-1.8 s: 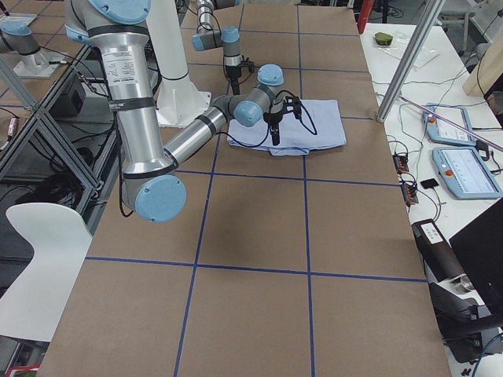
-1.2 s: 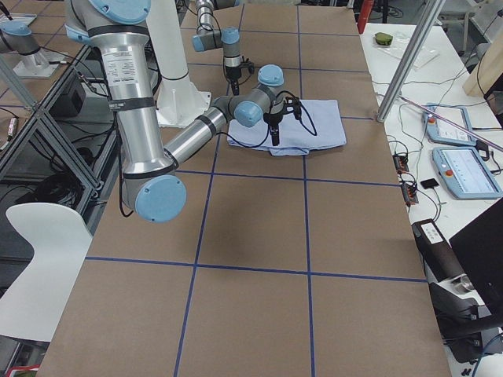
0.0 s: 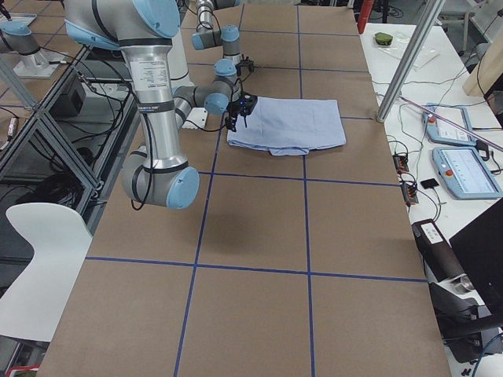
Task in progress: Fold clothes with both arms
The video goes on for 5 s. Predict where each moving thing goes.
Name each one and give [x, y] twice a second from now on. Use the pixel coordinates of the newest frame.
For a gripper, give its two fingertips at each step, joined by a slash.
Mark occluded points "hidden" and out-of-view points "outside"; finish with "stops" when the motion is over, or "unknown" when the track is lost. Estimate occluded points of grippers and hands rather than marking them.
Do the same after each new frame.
robot's right gripper: [244, 117]/[236, 131] [239, 117]/[230, 129] [241, 121]/[232, 132] [242, 128]/[232, 139] [241, 131]/[231, 142] [240, 133]/[230, 143] [239, 134]/[230, 144] [237, 138]/[233, 142] [235, 138]/[234, 139] [235, 135]/[234, 135] [231, 127]/[231, 127]

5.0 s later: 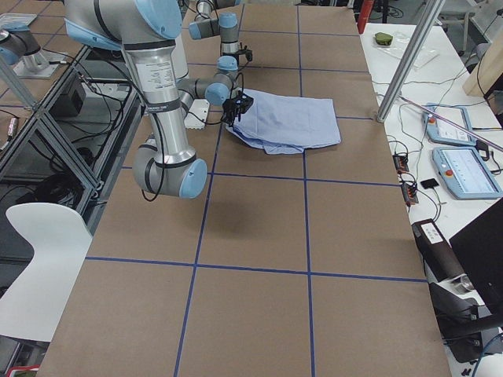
light blue shirt: [284, 122] [273, 119] [262, 116] [264, 116] [268, 116] [273, 117] [275, 118] [277, 118] stops
robot's left gripper: [234, 93]/[234, 93] [227, 82]/[227, 82] [215, 73]/[215, 73] [223, 70]/[223, 70] [253, 70]/[253, 70] [277, 79]/[277, 79] [286, 83]/[286, 83] [291, 87]/[291, 87] [294, 88]/[294, 88] [298, 81]/[300, 85] [300, 71]/[303, 77]
robot's right gripper: [232, 128]/[232, 128] [220, 115]/[220, 115] [211, 106]/[211, 106] [231, 105]/[231, 105] [258, 100]/[258, 100] [277, 105]/[277, 105] [289, 113]/[289, 114] [294, 120]/[294, 120] [297, 121]/[295, 124] [305, 111]/[298, 124] [300, 102]/[296, 117]

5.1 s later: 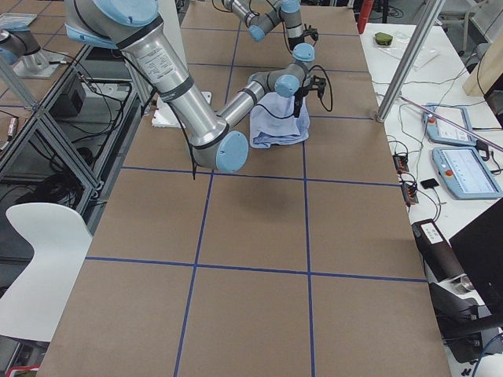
robot's left gripper: [300, 69]/[303, 75] [298, 62]/[301, 69] [298, 62]/[300, 69] [298, 62]/[300, 69] [297, 64]/[300, 70] [297, 64]/[300, 71] [297, 64]/[300, 70] [297, 64]/[300, 70] [297, 62]/[300, 69] [299, 47]/[300, 54] [297, 20]/[295, 28]
robot's right gripper: [299, 102]/[296, 117] [296, 109]/[300, 124] [291, 112]/[296, 126] [290, 115]/[295, 127] [292, 121]/[295, 128] [296, 125]/[297, 126] [305, 124]/[305, 125] [310, 121]/[311, 123] [313, 111]/[319, 122] [318, 119]/[324, 134] [304, 154]/[312, 170]

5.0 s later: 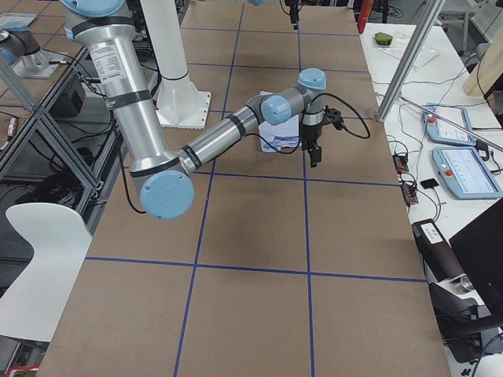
robot's left gripper: [297, 23]/[296, 30] outside/[289, 7] outside outside outside outside outside stops
robot's right gripper: [305, 150]/[314, 166] [286, 202]/[295, 224] [266, 235]/[271, 263] [256, 244]/[258, 272] [256, 243]/[256, 272] [258, 241]/[257, 270] stops

